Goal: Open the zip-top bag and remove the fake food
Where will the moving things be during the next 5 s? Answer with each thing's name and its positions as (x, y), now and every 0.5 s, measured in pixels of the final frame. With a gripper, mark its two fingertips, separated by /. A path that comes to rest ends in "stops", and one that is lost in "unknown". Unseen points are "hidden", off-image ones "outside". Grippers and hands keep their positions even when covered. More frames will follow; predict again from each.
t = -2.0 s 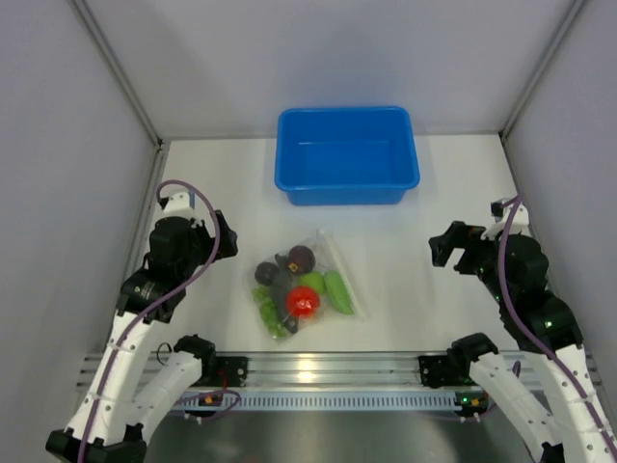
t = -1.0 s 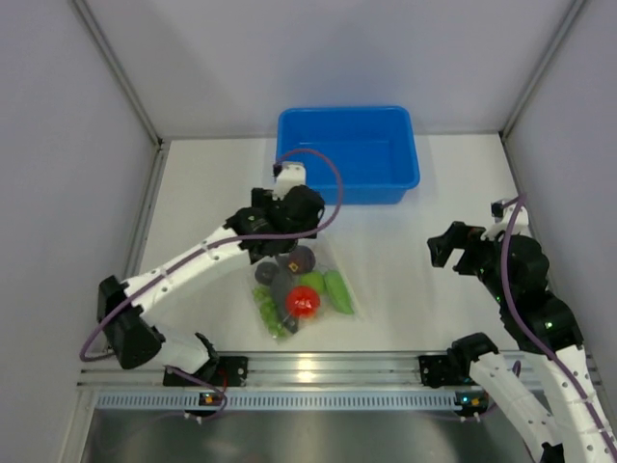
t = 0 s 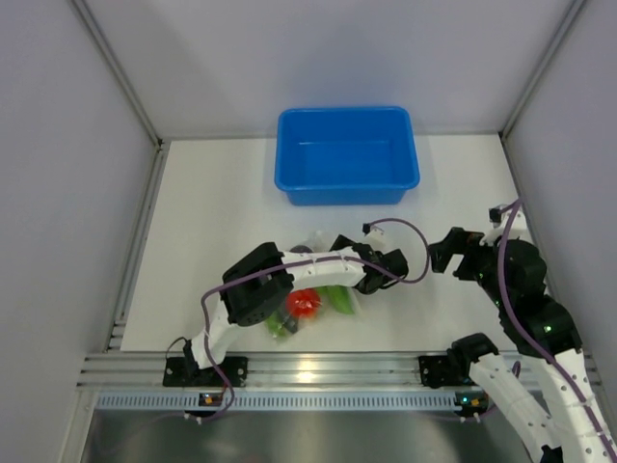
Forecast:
clear zip-top bag: (303, 286) (301, 285) (310, 278) (339, 277) (333, 307) (326, 323) (329, 321) (332, 314) (335, 314) (337, 309) (346, 309)
green toy cucumber: (338, 293) (331, 297) (331, 285) (324, 286) (306, 309) (299, 320) (301, 317) (306, 312) (311, 311) (317, 310) (325, 315)
dark red toy apple: (301, 259) (303, 259) hidden (369, 259) (368, 302) (364, 316) (366, 315) (371, 310) (376, 308) (379, 303) (382, 294)
round green toy fruit: (311, 284) (309, 286) (313, 274) (352, 285) (340, 317) (332, 334) (335, 330) (340, 324) (344, 325) (348, 321) (356, 320)
red toy tomato: (303, 302) (293, 299) (297, 289) (313, 284) hidden (303, 310) (305, 307) (309, 304) (311, 301) (313, 302) (323, 306)
green toy grapes: (269, 312) (265, 305) (281, 296) hidden hidden hidden hidden hidden hidden hidden hidden
robot's left gripper: (321, 262)/(343, 273) (331, 271)/(331, 271) (345, 254)/(345, 254) (350, 256)/(350, 256) (346, 296)/(346, 296) (343, 307)/(343, 307) (344, 305)/(344, 305) (349, 301)/(349, 301) (354, 295)/(354, 295) stops
robot's right gripper: (431, 245)/(467, 248) (430, 246)/(466, 248) (430, 246)/(466, 248) (415, 257)/(445, 248) (393, 294)/(403, 263) (399, 301)/(398, 287) (400, 302)/(399, 287) (396, 300)/(395, 291) (395, 297)/(394, 289) (394, 291)/(394, 291) (391, 274)/(391, 273)

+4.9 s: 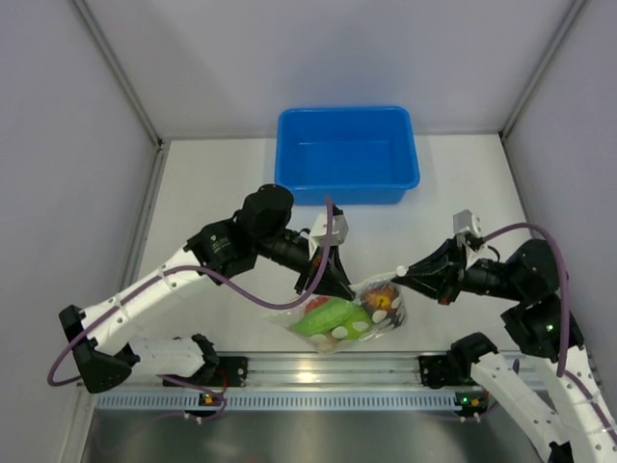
clear zip-top bag: (342, 312) (369, 291) (368, 291) (365, 291) (364, 291) (372, 281) (382, 261) (390, 264) (379, 279) (378, 279) (377, 284)
green toy cucumber: (322, 317) (346, 298) (342, 298) (336, 296) (336, 295) (345, 283) (357, 263) (367, 264) (355, 281) (354, 281) (350, 283)
dark red toy apple: (381, 297) (388, 277) (386, 278) (383, 279) (385, 279) (394, 272) (408, 255) (419, 257) (407, 273) (404, 274) (401, 277)
round green toy fruit: (354, 323) (373, 297) (369, 298) (363, 298) (363, 298) (372, 290) (384, 271) (393, 275) (384, 290) (382, 290) (377, 294)
red toy tomato: (318, 309) (356, 289) (351, 290) (346, 289) (345, 287) (354, 278) (366, 259) (376, 260) (368, 274) (368, 275) (362, 277)
dark purple toy fruit: hidden hidden hidden (402, 290) (404, 290) (411, 286) (420, 270) (430, 278) (423, 289) (421, 289) (417, 294)
robot's left gripper: (354, 298)/(354, 298) (357, 269)/(354, 295) (383, 252)/(383, 268) (386, 254)/(386, 263) (387, 257)/(387, 257) (364, 255)/(364, 256) (328, 249)/(328, 249) (319, 251)/(319, 251) (332, 231)/(336, 245) (355, 246)/(357, 261) (356, 244)/(358, 258)
robot's right gripper: (392, 274)/(392, 274) (380, 263)/(380, 263) (376, 265)/(376, 265) (377, 263)/(378, 263) (380, 262)/(380, 261) (389, 252)/(389, 252) (413, 236)/(413, 236) (422, 232)/(422, 232) (404, 253)/(404, 253) (402, 255)/(402, 255) (400, 256)/(400, 255)

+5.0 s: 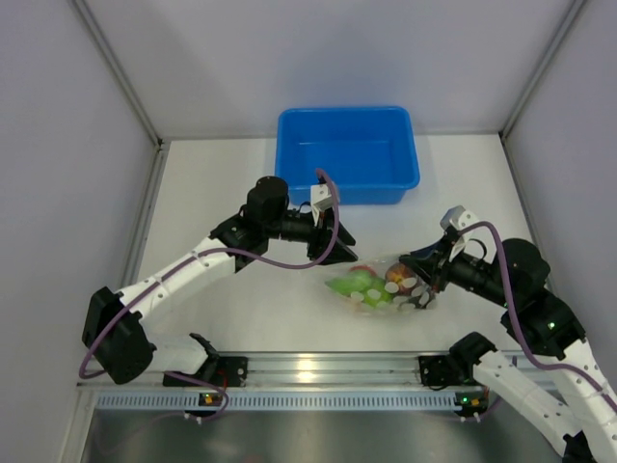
clear zip-top bag: (377, 284) (376, 280) (379, 275) (379, 275) (377, 276) (376, 276) (375, 274) (343, 265) (307, 257) (299, 260) (302, 264)
green toy cucumber: (350, 283) (353, 285) (351, 274) (351, 273) (349, 274) (348, 276) (347, 276) (335, 276) (310, 267) (307, 270) (310, 280)
dark red toy apple: (401, 277) (402, 272) (400, 269) (399, 270) (398, 271) (397, 271) (397, 269) (358, 251) (315, 236) (309, 235) (315, 242)
round green toy fruit: (377, 294) (381, 291) (377, 285) (376, 285) (374, 285) (374, 287) (373, 286) (337, 268) (305, 259) hidden hidden
red toy tomato: (362, 277) (365, 276) (364, 269) (364, 268) (364, 269) (363, 271) (362, 271) (320, 270) (284, 269) (283, 272) (292, 278)
green toy grapes: hidden hidden hidden hidden hidden hidden hidden (300, 287) (277, 287) (274, 288) hidden
robot's left gripper: (356, 244)/(358, 258) (353, 243)/(356, 263) (350, 240)/(355, 259) (350, 238)/(355, 257) (350, 234)/(355, 250) (350, 238)/(354, 254) (352, 250)/(352, 250) (333, 236)/(333, 236) (294, 226)/(294, 226) (303, 233)/(303, 233) (309, 240)/(309, 240)
robot's right gripper: (400, 256)/(400, 255) (400, 253)/(400, 253) (398, 249)/(399, 249) (398, 250)/(398, 250) (397, 251)/(397, 251) (396, 252)/(396, 252) (397, 248)/(397, 248) (382, 238)/(392, 231) (347, 234)/(357, 234) (313, 241)/(324, 242) (317, 258)/(332, 263)

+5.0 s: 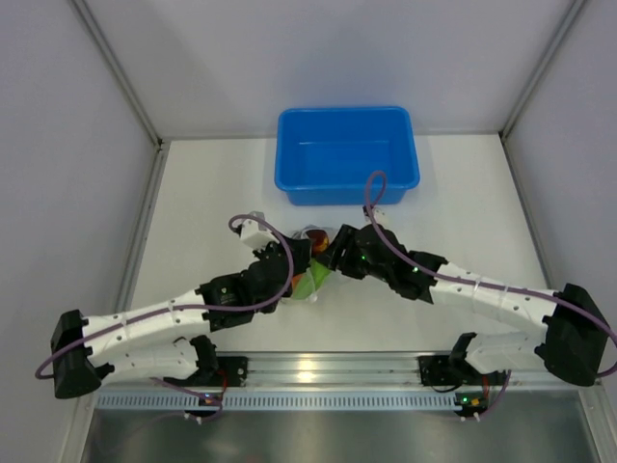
clear zip-top bag: (303, 263) (294, 267) (288, 269) (288, 268) (291, 267) (303, 265) (309, 265) (309, 264) (311, 264) (317, 268) (321, 273)
green toy cucumber: (310, 280) (308, 286) (304, 286) (312, 269) (357, 203) (374, 176) stops
dark red toy apple: (315, 241) (313, 249) (307, 252) (303, 250) (302, 250) (311, 246) (316, 246) (317, 245) hidden hidden hidden
round green toy fruit: hidden hidden hidden hidden (298, 274) (311, 272) (318, 272) (320, 270) (326, 265) (335, 261) (338, 262)
red toy tomato: (292, 278) hidden hidden hidden hidden (290, 278) (292, 277) (294, 274) (300, 272) (310, 274) (317, 275)
green toy grapes: hidden (258, 278) (254, 279) (250, 281) (250, 281) (267, 291) (276, 295) (278, 295) (288, 294) (303, 296) (308, 298)
grey toy fish: hidden hidden hidden hidden hidden (289, 280) (290, 280) (292, 279) (300, 279) (312, 279) (319, 281)
robot's left gripper: (308, 240)/(308, 240) (311, 245)/(311, 245) (307, 250)/(307, 250) (295, 249)/(295, 249) (294, 249)/(294, 249) (306, 238)/(306, 238) (307, 232)/(307, 232) (308, 229)/(308, 229) (316, 231)/(316, 231) (318, 232)/(318, 232) (317, 243)/(317, 243)
robot's right gripper: (317, 257)/(332, 262) (312, 271)/(331, 278) (304, 278)/(312, 281) (321, 261)/(331, 262) (367, 196)/(378, 199) (382, 152)/(393, 154) (377, 153)/(402, 155) (343, 223)/(353, 223) (316, 242)/(331, 240) (317, 236)/(342, 234) (313, 247)/(342, 242)

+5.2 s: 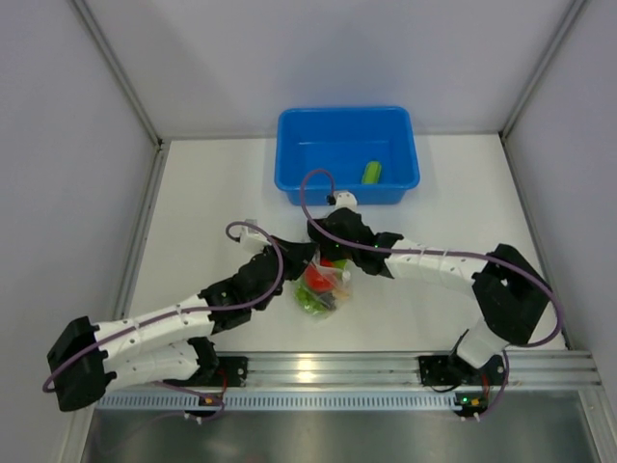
clear zip-top bag: (322, 275) (321, 271) (319, 268) (315, 265) (313, 263) (306, 261) (304, 261) (303, 263) (301, 270) (298, 276) (298, 276)
dark red toy apple: hidden hidden hidden hidden hidden (364, 170) (345, 177) (320, 158) (305, 157) stops
round green toy fruit: (338, 263) (336, 262) (335, 262) (329, 261) (325, 261) (319, 260) (317, 262) (313, 263) (314, 266) (314, 274) (317, 268)
red toy tomato: (319, 276) (318, 273) (319, 274) (313, 274) (308, 273) (301, 275) (297, 275) (291, 276) (290, 279) stops
green toy grapes: (308, 298) (305, 296) (304, 295) (300, 295) (297, 296) (294, 299) (293, 299) (288, 301) (285, 302) (280, 304) (278, 304)
grey toy fish: (320, 282) (318, 279) (317, 280) (311, 278) (309, 274) (303, 272) (302, 273) (300, 274) (298, 279) (296, 284) (295, 285)
robot's left gripper: (317, 245)/(317, 245) (316, 246)/(316, 246) (305, 243)/(305, 243) (293, 240)/(293, 240) (287, 242)/(287, 242) (282, 240)/(282, 240) (282, 240)/(282, 240) (289, 235)/(289, 235) (293, 236)/(293, 236) (294, 238)/(294, 238) (294, 244)/(294, 244)
robot's right gripper: (307, 249)/(336, 244) (303, 246)/(330, 244) (311, 244)/(337, 240) (320, 242)/(347, 233) (340, 166)/(368, 163) (350, 165)/(380, 162) (351, 154)/(375, 153) (311, 216)/(327, 212) (301, 256)/(318, 251) (305, 272)/(328, 264) (307, 286)/(329, 278)

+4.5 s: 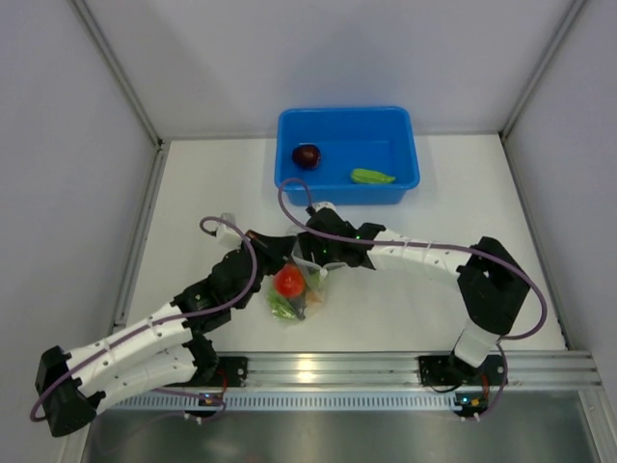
clear zip-top bag: (298, 276) (298, 276) (299, 276) (300, 276) (303, 274) (306, 270) (327, 260) (336, 264) (334, 266) (329, 267) (327, 270)
round green toy fruit: (313, 275) (316, 268) (319, 262) (328, 242) (364, 163) (385, 156) (382, 147) (385, 152) stops
red toy tomato: (289, 281) (289, 282) (289, 284) (288, 286) (289, 286) (312, 275) (335, 267) (348, 271) (347, 271) (346, 270) hidden
green toy grapes: (281, 304) (278, 304) (276, 305) (274, 305) (273, 304) (278, 300) (302, 287) (307, 286) (308, 286) (305, 286) (299, 286)
grey toy fish: (296, 284) (295, 285) (294, 286) (293, 287) (296, 286) (294, 283) (316, 272) (327, 274) (326, 275) (323, 276) (318, 276)
robot's left gripper: (294, 237)/(294, 237) (295, 243)/(295, 243) (294, 245)/(294, 245) (292, 247)/(292, 247) (290, 245)/(290, 245) (295, 240)/(295, 240) (308, 230)/(308, 230) (323, 235)/(323, 235) (332, 235)/(332, 235) stops
robot's right gripper: (305, 269)/(327, 263) (306, 286)/(330, 278) (309, 275)/(330, 269) (313, 240)/(335, 233) (359, 152)/(382, 153) (363, 153)/(394, 155) (365, 163)/(387, 165) (355, 223)/(373, 219) (343, 262)/(357, 258) (335, 267)/(361, 261) (334, 282)/(357, 275)

